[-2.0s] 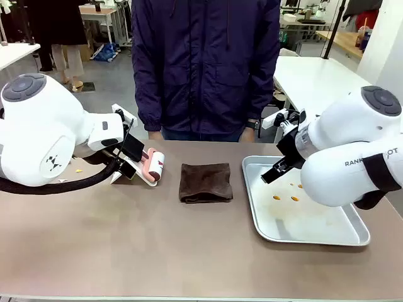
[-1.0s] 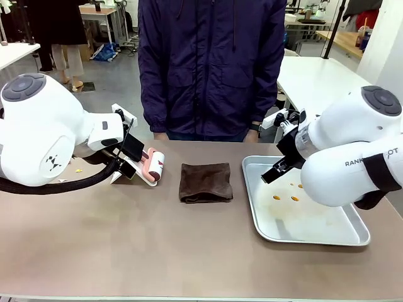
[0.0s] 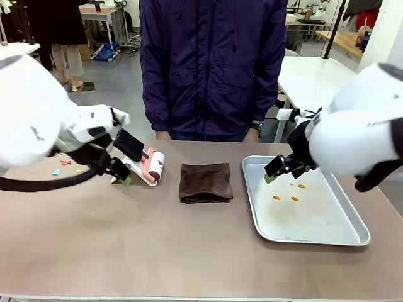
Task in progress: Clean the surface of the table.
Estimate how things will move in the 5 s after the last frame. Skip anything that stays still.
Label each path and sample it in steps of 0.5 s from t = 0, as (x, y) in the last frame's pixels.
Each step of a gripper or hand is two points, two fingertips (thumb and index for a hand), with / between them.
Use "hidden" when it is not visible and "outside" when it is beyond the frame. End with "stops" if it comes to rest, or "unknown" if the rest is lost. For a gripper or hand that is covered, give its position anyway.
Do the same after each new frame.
robot's left gripper: (127, 184)/(104, 174) (73, 136)/(54, 142) outside outside outside outside (41, 108)/(28, 125) (86, 121)/(67, 131) (100, 136)/(81, 144) (109, 135)/(90, 145) (108, 136)/(90, 146)
robot's right gripper: (292, 176)/(266, 179) (316, 145)/(301, 126) (397, 143)/(400, 111) outside outside outside (339, 139)/(321, 122) (272, 147)/(247, 134) (234, 166)/(208, 153) (230, 177)/(204, 163) (229, 178)/(203, 165)

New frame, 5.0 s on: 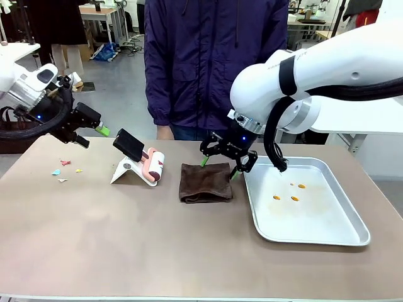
hand on the left: (173, 142)/(168, 149) (179, 142)/(174, 150) (184, 142)/(179, 149) (182, 140)/(177, 148) (179, 141)/(174, 149) (177, 142)/(172, 150) (177, 143)/(172, 151) (179, 144)/(174, 151) stops
robot's left gripper: (108, 136)/(90, 146) (119, 133)/(102, 147) (130, 129)/(114, 143) (137, 133)/(120, 146) (137, 137)/(118, 150) (136, 140)/(116, 153) (134, 141)/(114, 153) (130, 147)/(126, 151) (129, 145)/(128, 145) (132, 141)/(127, 145) (131, 141)/(127, 145)
robot's right gripper: (229, 178)/(203, 165) (235, 182)/(208, 174) (233, 181)/(206, 175) (233, 178)/(206, 174) (234, 179)/(207, 177) (235, 179)/(209, 177) (235, 181)/(208, 179) (223, 185)/(213, 184) (218, 186)/(215, 186) stops

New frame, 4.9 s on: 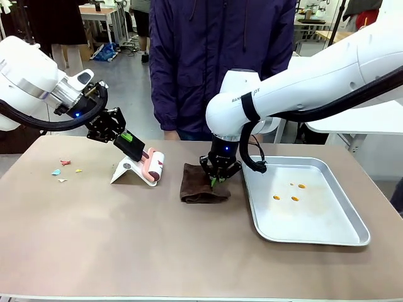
pink lint roller with black handle: (142, 157) (141, 145) (138, 126) (105, 116) (54, 135) (37, 136) (37, 130) (34, 133) stops
brown cloth: (204, 184) (195, 185) (200, 175) (219, 171) (270, 153) (330, 161) (365, 171) stops
hand on the right: (249, 146)/(253, 154) outside outside (243, 145)/(247, 153) (243, 145)/(247, 152) (242, 145)/(246, 152) (242, 145)/(247, 152) (244, 145)/(249, 152) (245, 145)/(249, 152) (237, 121)/(236, 132) (245, 120)/(252, 134)
robot's left gripper: (131, 141)/(127, 145) (129, 133)/(125, 137) (124, 111)/(121, 115) (88, 101)/(87, 108) (18, 119)/(20, 127) outside outside outside stops
robot's right gripper: (216, 186)/(213, 186) (206, 182)/(204, 181) (203, 162)/(201, 160) (222, 158)/(221, 156) (278, 139)/(279, 136) (367, 149)/(369, 146) (377, 156)/(379, 153) stops

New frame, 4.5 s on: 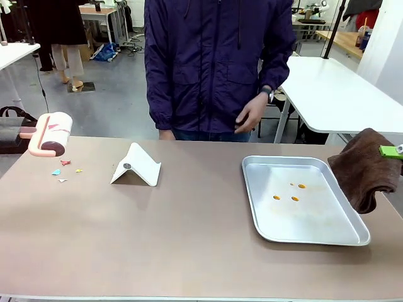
brown cloth: (365, 169) (365, 169) (365, 170) (355, 171) (339, 176) (344, 194) (335, 191) (323, 190) (306, 190) (288, 188) (275, 190)
hand on the right: (237, 121)/(236, 132) (245, 120)/(252, 134) (254, 119)/(269, 136) (259, 120)/(280, 138) (260, 119)/(280, 137) (259, 120)/(280, 138) (259, 120)/(278, 139) (257, 120)/(276, 139) (254, 126)/(269, 142) (249, 138)/(258, 147) (247, 146)/(252, 153)
robot's right gripper: (377, 155)/(380, 152) (377, 155)/(380, 152) (377, 155)/(380, 152) (365, 158)/(367, 155) (341, 166)/(339, 165) (344, 182)/(341, 181) (339, 175)/(336, 175) (319, 178)/(316, 178) (297, 182)/(294, 181) (276, 180)/(274, 179) (261, 186)/(259, 185)

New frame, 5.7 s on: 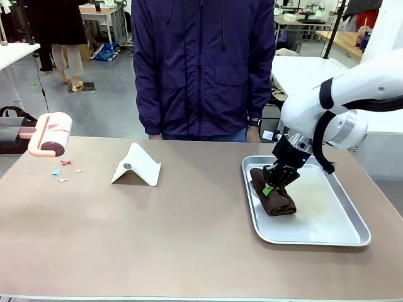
brown cloth: (273, 193) (281, 193) (305, 194) (315, 193) (318, 185) (333, 165) (368, 159) (367, 162) stops
hand on the right: (246, 145)/(251, 152) (231, 145)/(235, 153) (237, 147)/(242, 155) stops
robot's right gripper: (267, 194)/(265, 194) (276, 194)/(273, 194) (301, 194)/(298, 194) (312, 195)/(309, 194) (313, 177)/(311, 176) (326, 157)/(325, 155) (371, 148)/(373, 145) (376, 151)/(378, 149) stops

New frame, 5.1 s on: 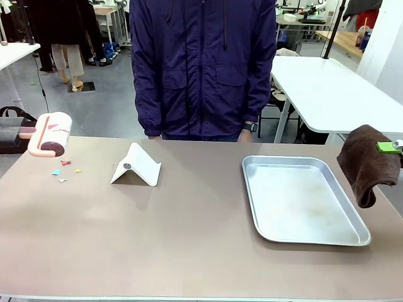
pink lint roller with black handle: (34, 134) (26, 139) (19, 144) (15, 151) (17, 161) (20, 169) (24, 170) (31, 170) (44, 167) (57, 165) (67, 162)
blue paper scrap: (56, 172) (56, 172) (56, 172) (56, 172) (56, 172) (56, 172) (56, 172) hidden hidden hidden (95, 159)
white paper scrap: (62, 181) (62, 181) (62, 181) (62, 181) (62, 181) (62, 181) (62, 181) (62, 180) hidden hidden (72, 179)
hand on the left: (162, 150)/(157, 158) (164, 149)/(159, 157) (165, 148)/(160, 155) (166, 147)/(161, 155) (167, 147)/(162, 154) (168, 147)/(163, 154) (168, 148)/(163, 155) (172, 148)/(167, 155) (184, 147)/(179, 154) (192, 146)/(187, 154) (198, 146)/(193, 154)
hand on the right: (237, 147)/(241, 154) (237, 146)/(241, 154) (236, 146)/(241, 154) (236, 146)/(241, 154) (237, 146)/(241, 154) (237, 146)/(241, 153) (238, 145)/(243, 153) (242, 146)/(247, 154) (255, 149)/(259, 156) (264, 150)/(268, 158) (269, 151)/(274, 159)
robot's left gripper: outside outside outside outside outside outside outside (5, 160)/(2, 165) (24, 158)/(20, 163) (41, 155)/(37, 160) (51, 152)/(47, 157)

